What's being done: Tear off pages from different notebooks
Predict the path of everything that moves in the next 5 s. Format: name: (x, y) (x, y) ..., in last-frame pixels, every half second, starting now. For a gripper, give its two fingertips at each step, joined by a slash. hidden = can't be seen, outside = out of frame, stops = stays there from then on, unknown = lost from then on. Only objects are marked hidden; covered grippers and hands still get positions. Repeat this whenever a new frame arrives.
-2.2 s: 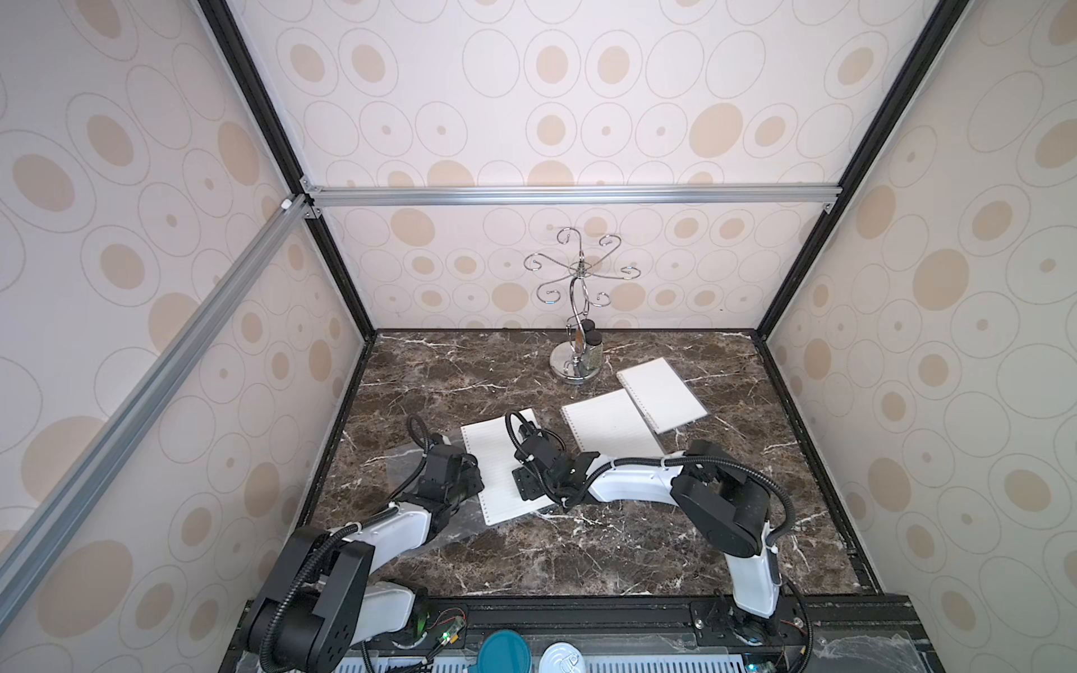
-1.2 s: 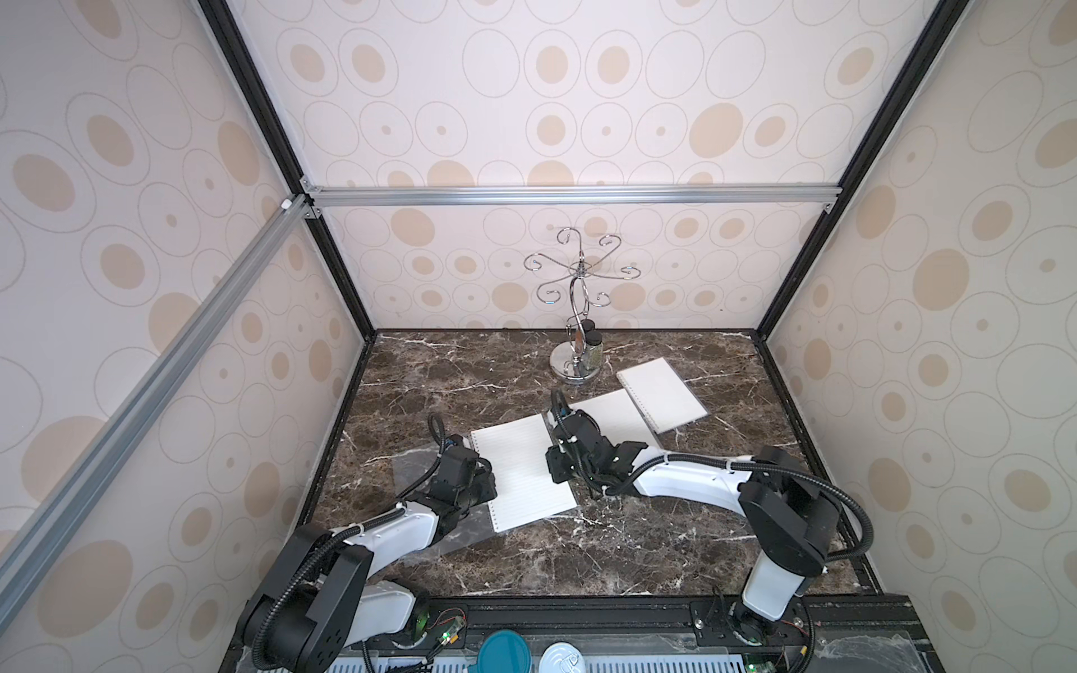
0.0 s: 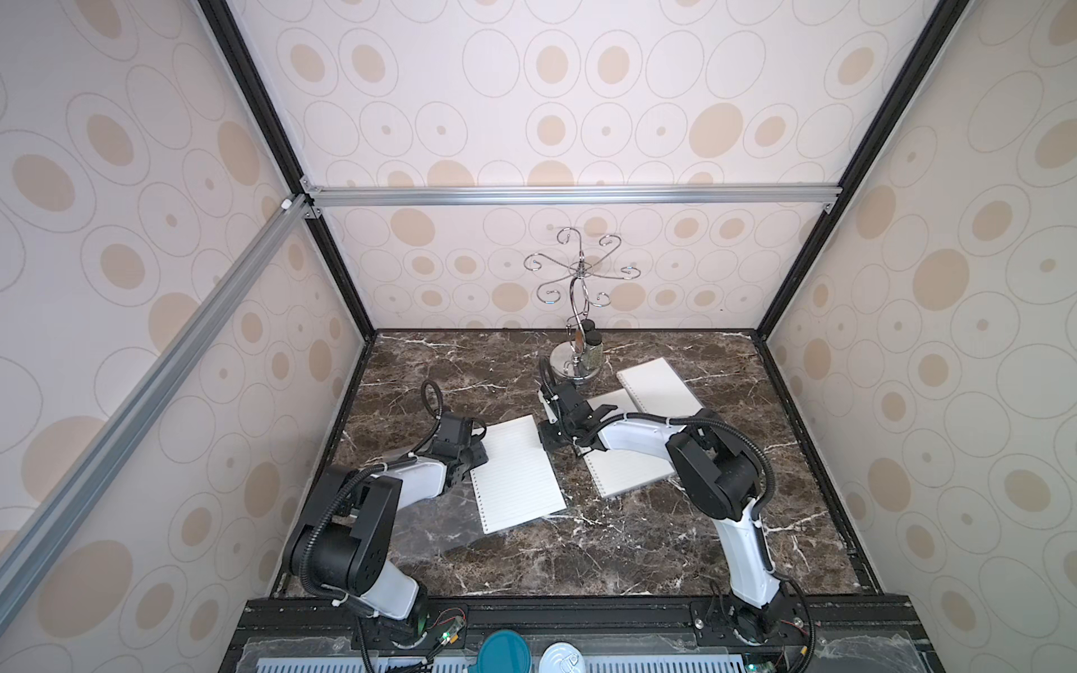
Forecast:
robot's left gripper: (469, 453)/(479, 449) (476, 446)/(485, 442) (492, 457)/(501, 454) stops
robot's right gripper: (542, 433)/(550, 431) (547, 435)/(554, 434) (538, 437)/(544, 435) (549, 443)/(562, 442) (545, 451)/(557, 448) (544, 459)/(555, 456) (548, 455)/(561, 451) (537, 465)/(560, 453) (528, 503)/(556, 476) (521, 503)/(544, 481) (522, 497)/(533, 486)

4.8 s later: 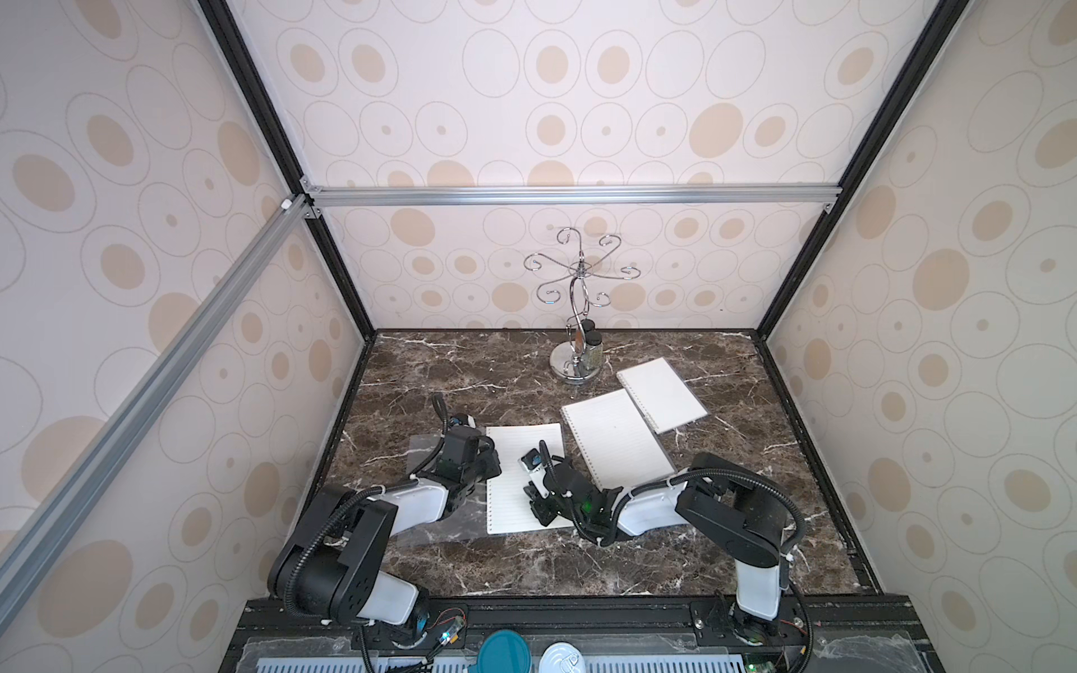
robot's left gripper: (490, 457)/(499, 454) (476, 443)/(492, 438) (526, 436)/(550, 436) (553, 457)/(571, 460) (556, 465)/(572, 468) (565, 467)/(572, 469) (559, 467)/(573, 469) (563, 467)/(565, 467) (561, 460)/(562, 461) (553, 459)/(554, 459) (553, 458)/(554, 458)
robot's right gripper: (526, 491)/(530, 487) (549, 464)/(568, 455) (612, 432)/(632, 433) (633, 427)/(654, 429) (659, 432)/(680, 436) (664, 432)/(686, 437) (661, 433)/(682, 438) (660, 434)/(681, 438) (656, 436)/(675, 441) (605, 451)/(617, 452) (570, 469)/(581, 466)

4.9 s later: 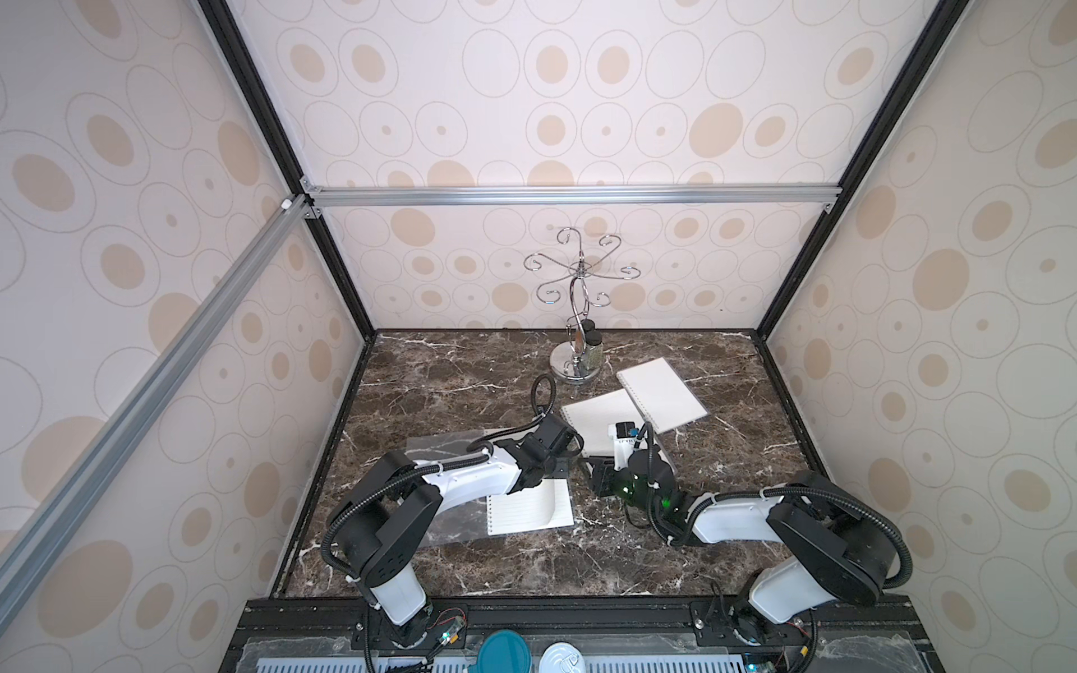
robot's left gripper: (553, 458)/(554, 458) (550, 460)/(551, 460) (546, 461)/(547, 461) (546, 460)/(547, 460) (546, 459)/(547, 459) (550, 457)/(551, 457) (550, 458)/(551, 458) (541, 450)/(552, 449) (521, 436)/(537, 433) (477, 449)/(492, 444) (447, 456)/(463, 449)
robot's right gripper: (579, 460)/(588, 459) (574, 467)/(588, 465) (566, 452)/(578, 452) (553, 475)/(569, 473) (552, 491)/(569, 488) (538, 502)/(562, 493) (541, 500)/(558, 497) (539, 494)/(553, 493) (533, 486)/(554, 488) (535, 466)/(552, 471) (537, 450)/(552, 455)

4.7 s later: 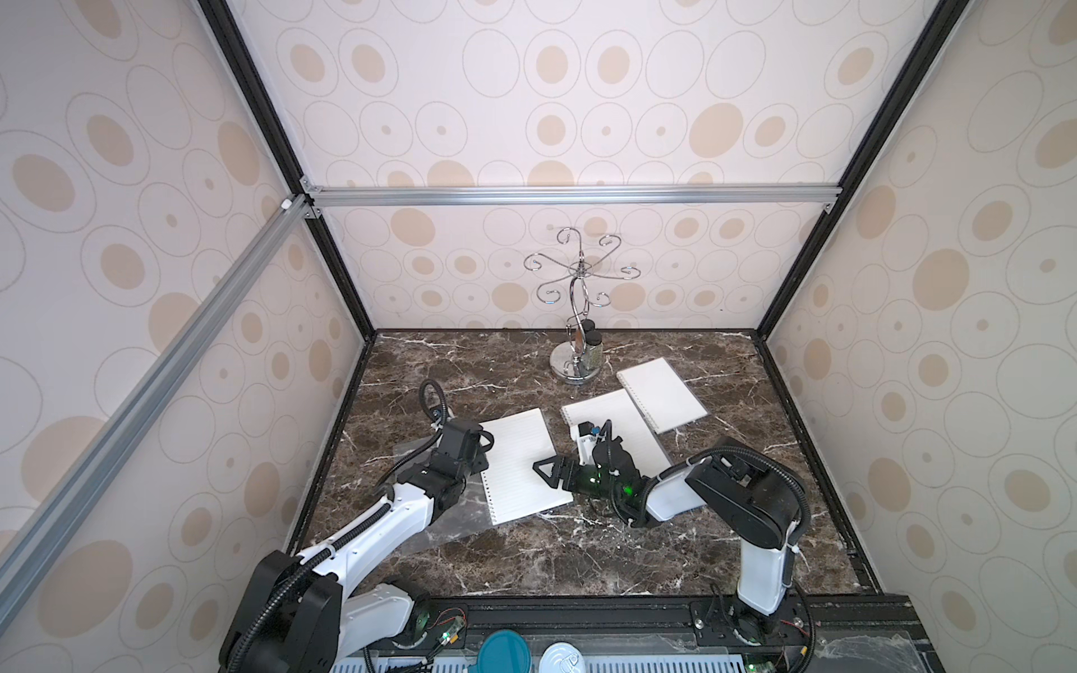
spiral notebook with clear cover: (481, 476) (481, 476) (481, 476) (490, 474) (501, 472) (506, 471) (518, 470) (534, 471) (546, 470) (553, 468) (556, 464)
white perforated page: (522, 466) (521, 465) (520, 465) (530, 461) (541, 458) (545, 461) (557, 463) (574, 463) (587, 463) (593, 463) (600, 457)
large white spiral notebook: (616, 441) (616, 441) (616, 441) (616, 441) (616, 441) (620, 442) (630, 443) (641, 444) (651, 445) (660, 448) (665, 448)
small white notebook: (661, 395) (661, 395) (661, 395) (661, 395) (661, 395) (662, 395) (665, 394) (669, 392) (674, 390) (682, 388) (687, 386)
robot's left gripper: (457, 451)/(473, 445) (446, 460)/(462, 453) (445, 463)/(461, 456) (431, 470)/(450, 460) (441, 457)/(453, 450) (471, 448)/(479, 443) (473, 446)/(480, 440) stops
robot's right gripper: (537, 464)/(554, 468) (530, 450)/(544, 455) (523, 441)/(538, 445) (543, 450)/(543, 450) (560, 442)/(560, 442) (562, 446)/(562, 446) (584, 455)/(584, 455) (601, 457)/(601, 457) (612, 457)/(612, 457) (621, 460)/(621, 460) (625, 452)/(625, 452)

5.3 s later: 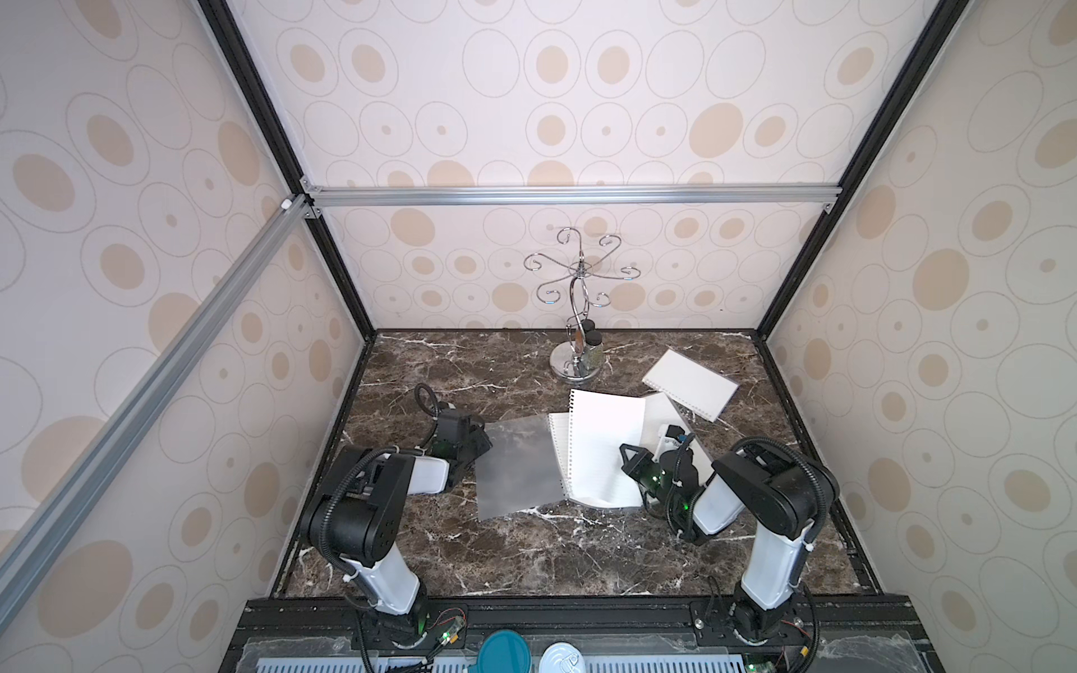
white perforated page: (606, 448) (637, 465) (626, 459) (574, 448) (495, 417) (485, 360) (490, 377) (490, 397) stops
robot's left gripper: (477, 441)/(482, 437) (477, 441)/(482, 437) (469, 451)/(481, 443) (410, 435)/(438, 419) (376, 476)/(407, 452) (372, 482)/(404, 455) (371, 482)/(404, 455) (371, 483)/(404, 455) (405, 463)/(436, 446) (472, 448)/(500, 437) (499, 448)/(524, 435)
robot's right gripper: (629, 450)/(629, 450) (660, 467)/(660, 467) (655, 432)/(655, 432) (568, 434)/(568, 434) (500, 397)/(500, 397) (506, 350)/(506, 350) (494, 358)/(509, 364) (505, 341)/(534, 350) (544, 369)/(577, 370) (610, 449)/(645, 453) (621, 466)/(655, 474)

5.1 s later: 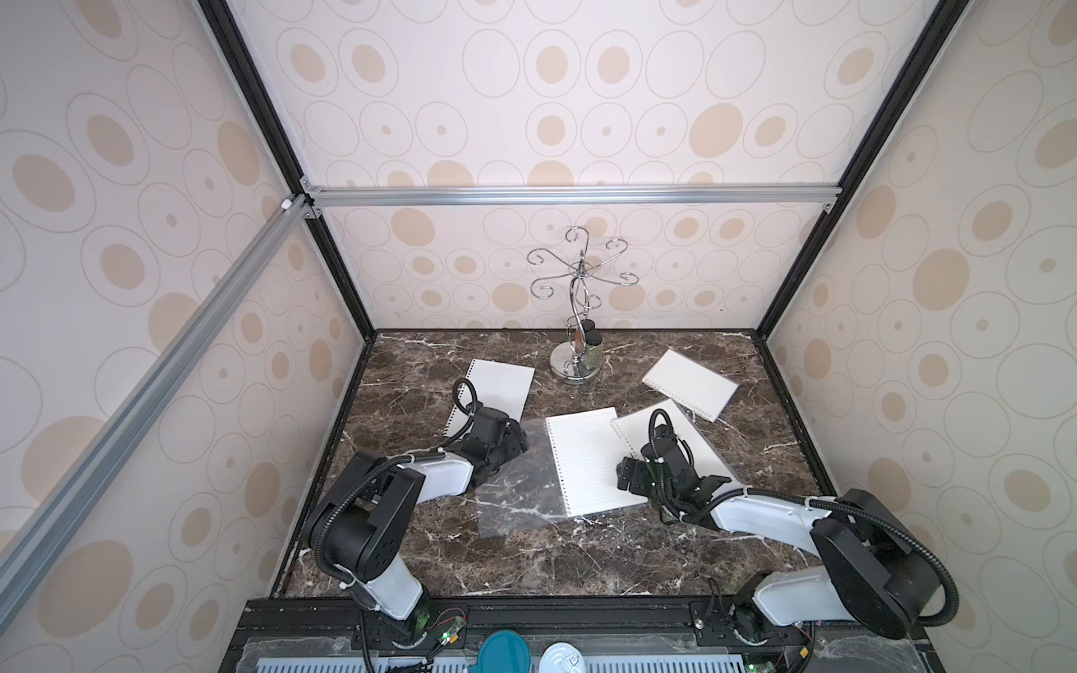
spiral notebook with clear cover: (557, 466) (556, 453) (555, 451) (555, 451) (555, 451) (555, 451) (555, 451) (555, 449) (554, 445) (554, 440) (555, 434)
white perforated page: (490, 402) (493, 384) (493, 381) stops
robot's left gripper: (500, 449)/(525, 434) (507, 420)/(530, 405) (482, 410)/(504, 394) (480, 469)/(506, 449) (490, 510)/(506, 484) (511, 510)/(527, 483) (514, 506)/(529, 476) (520, 498)/(535, 467) (518, 490)/(532, 458) (523, 472)/(538, 444) (526, 460)/(539, 437)
robot's right gripper: (621, 467)/(655, 475) (618, 462)/(650, 470) (613, 455)/(646, 463) (612, 455)/(645, 462) (610, 452)/(642, 459) (608, 451)/(640, 458) (608, 451)/(640, 458) (606, 451)/(638, 458) (602, 456)/(633, 462) stops

